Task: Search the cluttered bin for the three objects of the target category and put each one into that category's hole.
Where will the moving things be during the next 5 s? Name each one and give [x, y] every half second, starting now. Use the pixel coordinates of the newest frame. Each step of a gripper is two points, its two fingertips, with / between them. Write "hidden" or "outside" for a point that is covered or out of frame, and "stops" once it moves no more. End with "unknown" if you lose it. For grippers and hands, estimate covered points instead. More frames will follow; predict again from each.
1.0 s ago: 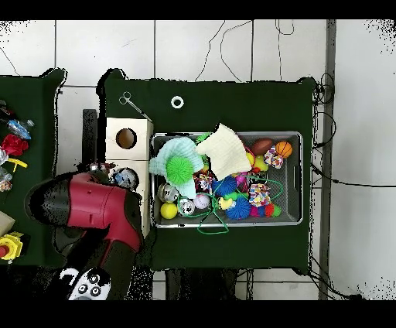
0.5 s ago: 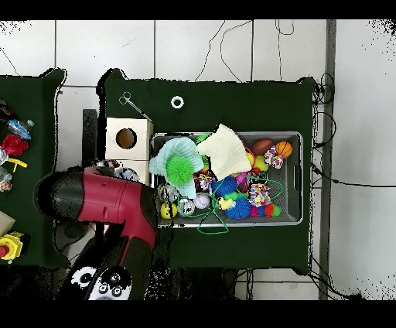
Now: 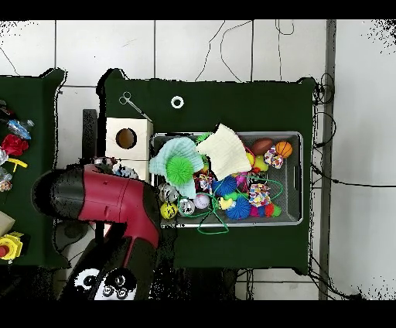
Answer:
silver metal bell: [126, 175] [127, 178] [129, 181] [126, 180] [119, 177] [108, 173] [101, 173] [106, 179] [118, 183] [129, 176] [129, 176]
gripper: [120, 165]/[123, 180] [123, 169]/[126, 182] [133, 168]/[137, 182] [131, 171]/[134, 183] [122, 170]/[126, 182] [107, 167]/[111, 179] [98, 166]/[103, 179] [107, 175]/[111, 188] [122, 181]/[125, 194] [126, 171]/[130, 183] [126, 171]/[130, 183]

